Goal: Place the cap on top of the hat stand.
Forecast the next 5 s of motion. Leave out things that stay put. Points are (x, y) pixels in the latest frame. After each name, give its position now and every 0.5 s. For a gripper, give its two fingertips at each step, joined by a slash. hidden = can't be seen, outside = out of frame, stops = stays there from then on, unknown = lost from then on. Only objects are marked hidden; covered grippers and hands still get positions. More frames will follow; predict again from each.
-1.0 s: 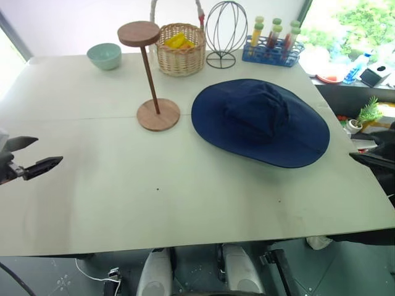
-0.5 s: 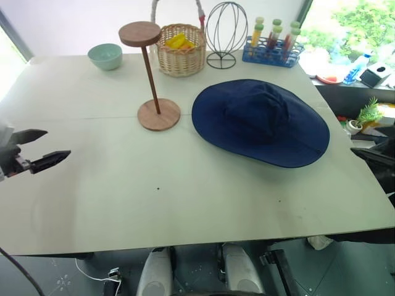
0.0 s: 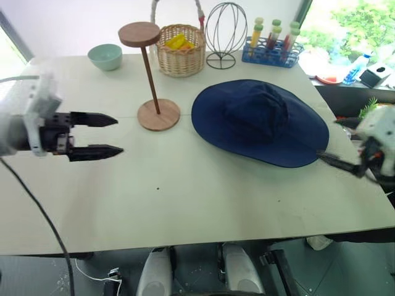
navy blue wide-brimmed hat: (260, 121) (260, 121) (260, 121) (263, 120) (269, 108) (258, 74) (199, 17) (154, 12) (101, 23) (113, 35) (123, 63)
left gripper: (118, 121)/(124, 150) (156, 126)/(154, 157) (157, 123)/(157, 152) (157, 119)/(159, 147) (158, 112)/(161, 141) (147, 103)/(153, 131) (86, 80)/(102, 106) (59, 78)/(81, 105) (42, 79)/(67, 103) (35, 74)/(56, 101) outside
right gripper: (334, 121)/(315, 154) (296, 143)/(275, 171) (278, 144)/(265, 162) (271, 145)/(265, 151) (277, 134)/(272, 139) (276, 93)/(272, 97) (228, 11)/(227, 15) (173, 0)/(172, 2) (133, 0)/(131, 1) (152, 12)/(151, 16) (163, 64)/(163, 68)

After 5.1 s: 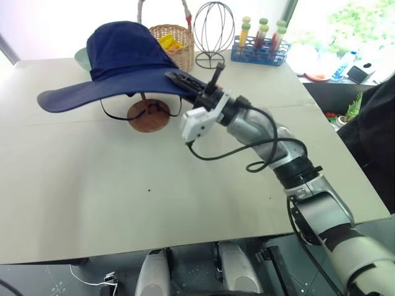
navy blue wide-brimmed hat: (125, 69) (137, 73) (141, 74) (141, 74) (147, 73) (146, 79) (144, 86) (148, 86) (147, 88) (148, 89) (147, 82)
left gripper: outside outside (24, 72)/(48, 96) (75, 93)/(94, 132) (96, 83)/(114, 115) (106, 116)/(106, 120) (108, 127)/(107, 130) (110, 125)/(109, 128) (107, 126)/(106, 128) (103, 123)/(102, 126) (93, 110)/(100, 132)
right gripper: (165, 74)/(165, 78) (165, 90)/(162, 115) (232, 89)/(223, 123) (290, 60)/(286, 88) (291, 65)/(291, 93) (288, 65)/(286, 93) (284, 64)/(279, 92) (282, 64)/(276, 90) (282, 64)/(275, 91) (281, 64)/(275, 91) (278, 62)/(272, 89)

